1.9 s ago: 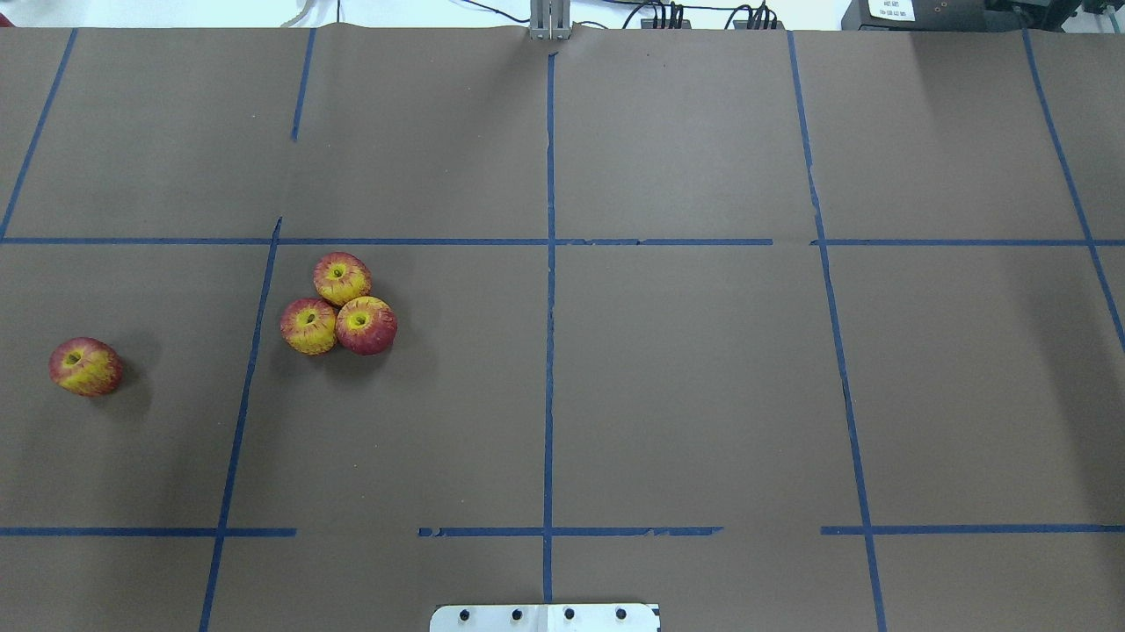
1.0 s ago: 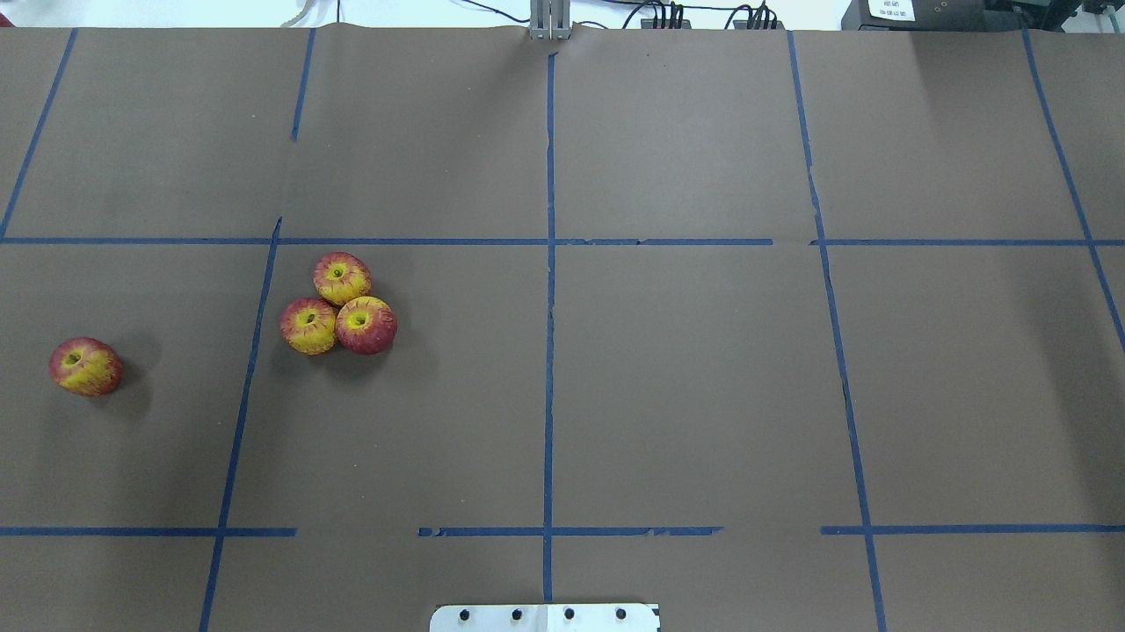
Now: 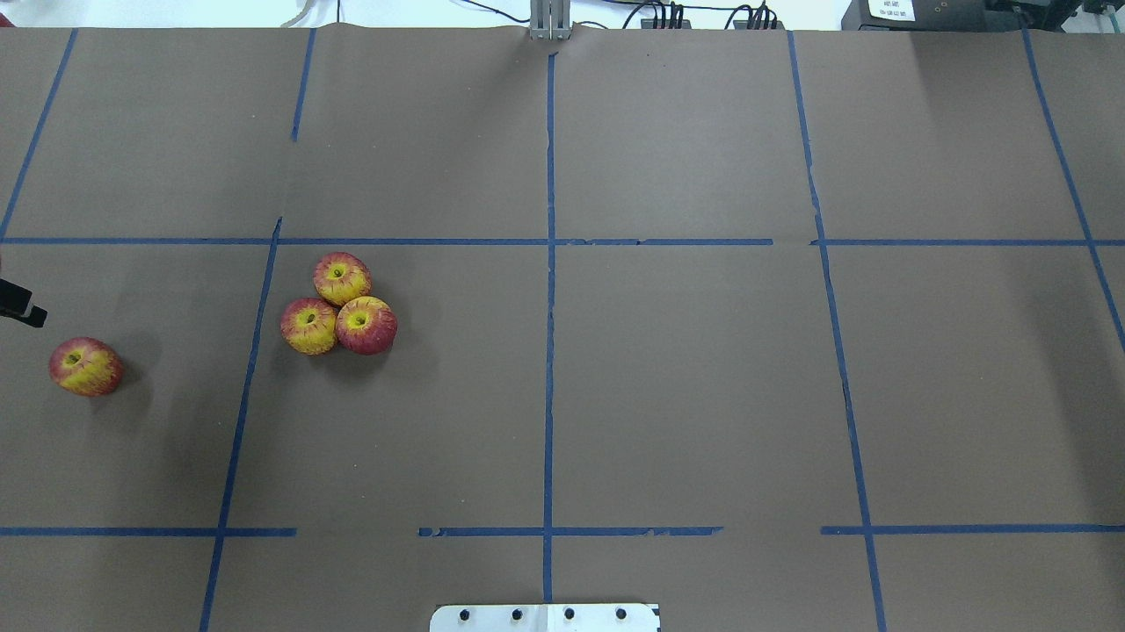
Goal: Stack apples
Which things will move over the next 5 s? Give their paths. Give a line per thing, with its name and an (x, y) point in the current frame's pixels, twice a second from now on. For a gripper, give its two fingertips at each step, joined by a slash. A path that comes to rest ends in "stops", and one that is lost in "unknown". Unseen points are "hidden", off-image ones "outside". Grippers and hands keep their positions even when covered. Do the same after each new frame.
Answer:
red-yellow apple: (84, 367) (84, 367) (84, 367) (84, 367) (86, 366) (102, 354) (196, 294) (266, 285) (295, 296) (311, 288) (323, 287)
robot's left gripper: outside/(39, 321) (23, 358)/(85, 357) (40, 361)/(102, 362) (60, 362)/(122, 364) (70, 371)/(129, 373) (94, 360)/(142, 359) (195, 286)/(246, 283) (254, 289)/(304, 284) (282, 306)/(332, 302) (299, 294)/(348, 291) (307, 293)/(356, 292)

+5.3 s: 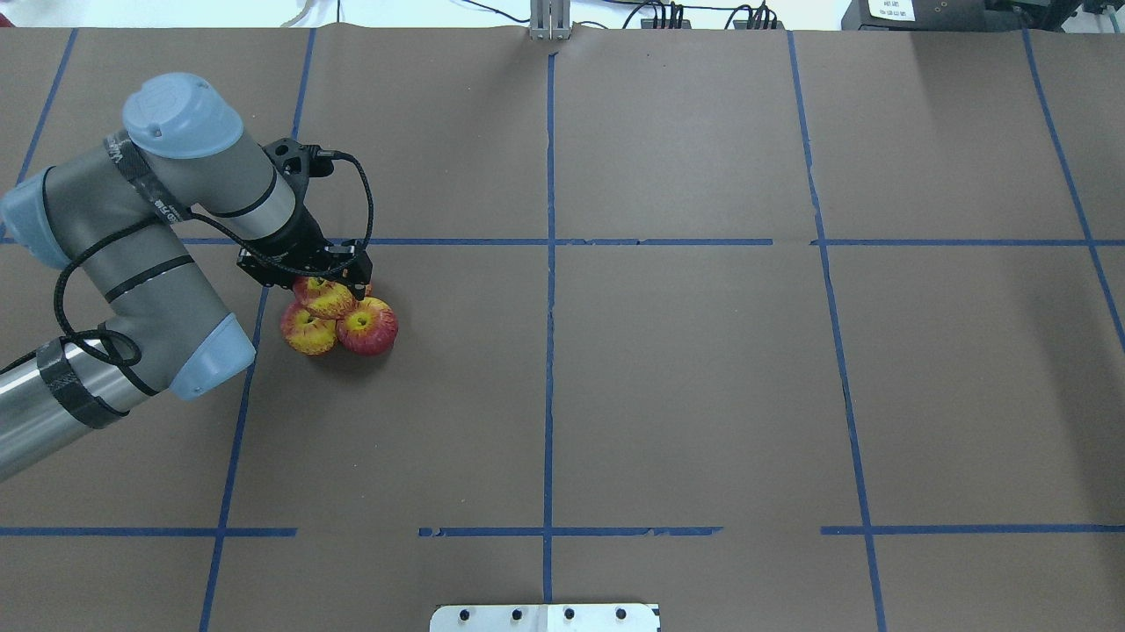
robot's left gripper: (309, 296)/(357, 295) (307, 296)/(355, 295) (305, 298)/(354, 298) (297, 296)/(360, 296) (279, 289)/(344, 288) (174, 256)/(244, 252) outside/(42, 242) outside outside outside outside

